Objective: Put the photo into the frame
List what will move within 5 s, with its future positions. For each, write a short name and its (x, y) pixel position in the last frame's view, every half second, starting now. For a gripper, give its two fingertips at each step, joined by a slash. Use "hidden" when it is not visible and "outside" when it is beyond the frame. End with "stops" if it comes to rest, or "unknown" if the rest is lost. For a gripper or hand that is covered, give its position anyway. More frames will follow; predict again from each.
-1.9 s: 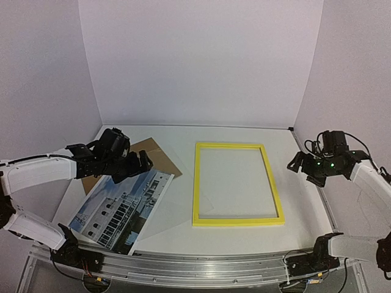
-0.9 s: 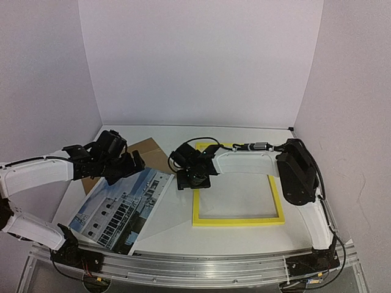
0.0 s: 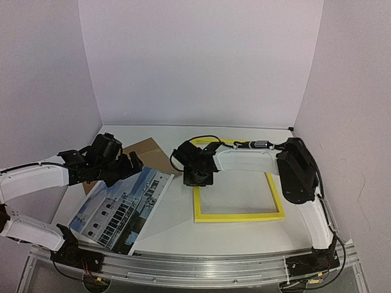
yellow wooden picture frame: (233, 178) (214, 138) (188, 153) (184, 146) (187, 145) (198, 153) (210, 161) (220, 167) (229, 177) (236, 186) (240, 187)
robot's left gripper: (120, 175)/(142, 164) (142, 172)/(160, 161) (183, 159)/(196, 149) (183, 166)/(200, 158) (192, 164)/(195, 163) (170, 168)/(175, 167) (169, 171)/(174, 171) (177, 185)/(183, 185) (183, 190)/(188, 190) (191, 189)/(199, 187) (198, 187)/(207, 186)
robot's right gripper: (194, 180)/(197, 180) (185, 120)/(188, 122) (172, 122)/(174, 126) (171, 109)/(172, 113) (182, 115)/(183, 118) (232, 126)/(236, 147) (311, 145)/(321, 168) (310, 154)/(331, 170) (312, 158)/(333, 173) (313, 162)/(333, 177) (311, 164)/(331, 178)

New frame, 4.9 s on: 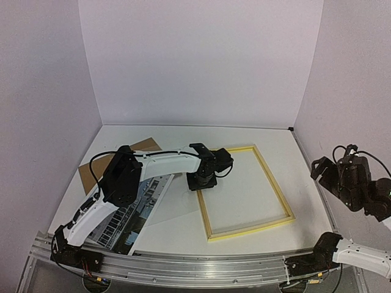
yellow wooden picture frame: (237, 187) (251, 187) (256, 187) stops
clear plastic sheet: (151, 186) (151, 186) (151, 186) (151, 186) (151, 186) (151, 186) (150, 186) (147, 185) (145, 182) (202, 143) (296, 87)
robot's left gripper: (194, 188)/(204, 186) (213, 187)/(223, 184) (203, 188)/(226, 182) (150, 182)/(176, 172) (103, 185)/(121, 169) (110, 191)/(128, 177) (116, 194)/(133, 180) (113, 194)/(130, 180) (115, 192)/(132, 178) (122, 164)/(140, 150) (193, 176)/(214, 171)
robot's right gripper: (313, 163)/(332, 178) (308, 166)/(328, 179) (291, 173)/(316, 180) (253, 179)/(276, 181) (190, 168)/(205, 172) (178, 166)/(191, 171) (173, 166)/(185, 173) (173, 163)/(182, 171) (167, 169)/(169, 171) (206, 136)/(206, 136) (312, 82)/(312, 82)

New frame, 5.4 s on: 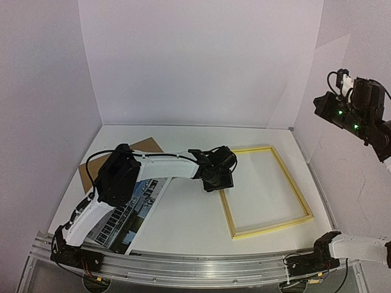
yellow wooden picture frame: (257, 187) (243, 191) (221, 195) (217, 194) stops
clear plastic sheet: (309, 101) (293, 103) (263, 119) (242, 144) (215, 163) (198, 178) (203, 189) (209, 193) (210, 191) (214, 191) (216, 193)
robot's left gripper: (216, 187)/(229, 184) (201, 187)/(204, 186) (177, 187)/(180, 187) (161, 180)/(181, 179) (108, 170)/(131, 159) (111, 169)/(133, 157) (127, 178)/(149, 169) (139, 183)/(159, 174) (144, 183)/(165, 175) (150, 183)/(170, 175) (161, 188)/(181, 180)
robot's right gripper: (315, 100)/(315, 100) (304, 102)/(304, 102) (282, 111)/(282, 111) (271, 134)/(271, 134) (227, 153)/(227, 153) (218, 173)/(218, 173) (234, 185)/(234, 185) (234, 190)/(234, 190) (235, 186)/(235, 186) (239, 186)/(239, 186) (240, 190)/(240, 190)

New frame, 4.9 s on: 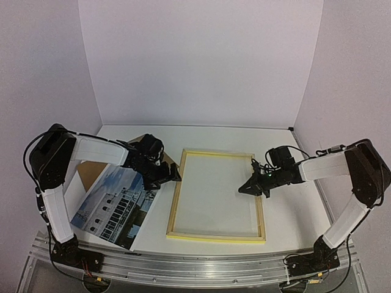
yellow wooden picture frame: (217, 193) (217, 193) (217, 193) (217, 192) (217, 192) (217, 192) (215, 191) (214, 190) (214, 190) (215, 190) (224, 186)
clear plastic sheet: (216, 193) (216, 193) (216, 193) (216, 192) (216, 192) (217, 192) (215, 190) (214, 190) (214, 190) (215, 190) (224, 186)
robot's left gripper: (160, 187)/(180, 179) (163, 188)/(183, 181) (164, 188)/(185, 181) (165, 188)/(185, 180) (165, 187)/(185, 179) (165, 187)/(186, 180) (169, 186)/(182, 182) (169, 186)/(177, 184) (169, 186)/(177, 184) (170, 187)/(179, 185) (178, 192)/(186, 190)
robot's right gripper: (240, 190)/(240, 190) (240, 192)/(240, 192) (240, 191)/(240, 191) (240, 189)/(240, 189) (240, 190)/(240, 190) (241, 191)/(241, 191) (238, 189)/(239, 190) (242, 183)/(249, 189) (256, 179)/(271, 186) (253, 188)/(263, 192) (260, 187)/(263, 188)

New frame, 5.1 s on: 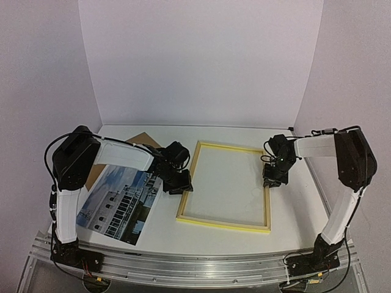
yellow wooden picture frame: (227, 185) (238, 180) stops
clear plastic sheet: (227, 185) (238, 180) stops
photo of a white building: (124, 197) (124, 197) (124, 197) (124, 197) (124, 197) (124, 196) (124, 194) (124, 193) (149, 177) (184, 156) (199, 160)
robot's left gripper: (183, 192)/(192, 190) (197, 196)/(207, 193) (171, 177)/(195, 173) (98, 163)/(116, 150) (95, 176)/(111, 163) (97, 177)/(112, 165) (97, 177)/(112, 164) (98, 176)/(113, 163) (96, 161)/(111, 147) (156, 142)/(176, 137) (193, 153)/(218, 162)
robot's right gripper: (266, 185)/(269, 186) (274, 177)/(276, 178) (269, 153)/(286, 158) (178, 167)/(196, 174) (166, 161)/(181, 170) (161, 159)/(173, 168) (155, 167)/(162, 173) (151, 176)/(151, 176) (164, 164)/(164, 164) (209, 129)/(209, 129) (224, 128)/(224, 128)

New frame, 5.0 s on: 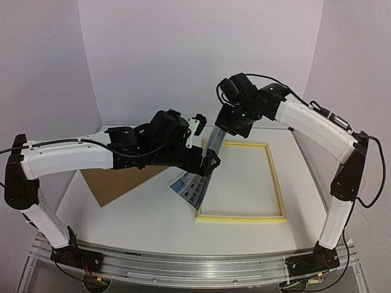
photo of a white building: (199, 160) (192, 165) (194, 159) (214, 135) (217, 133) (238, 143) (240, 162) (235, 182) (232, 179) (233, 177) (238, 178)
robot's left gripper: (193, 153)/(218, 162) (204, 167)/(217, 173) (206, 161)/(206, 161) (203, 138)/(203, 138) (220, 110)/(220, 110) (243, 114)/(243, 114) (229, 159)/(229, 159) (215, 175)/(215, 175) (206, 176)/(206, 176) (211, 174)/(211, 174) (217, 175)/(217, 174)
robot's right gripper: (224, 128)/(224, 128) (221, 132)/(221, 132) (214, 130)/(226, 137) (271, 104)/(293, 121) (286, 138)/(309, 151) (295, 142)/(316, 157) (304, 139)/(324, 155) (299, 149)/(320, 162) (295, 152)/(316, 164) (289, 160)/(311, 170) (285, 166)/(306, 176)

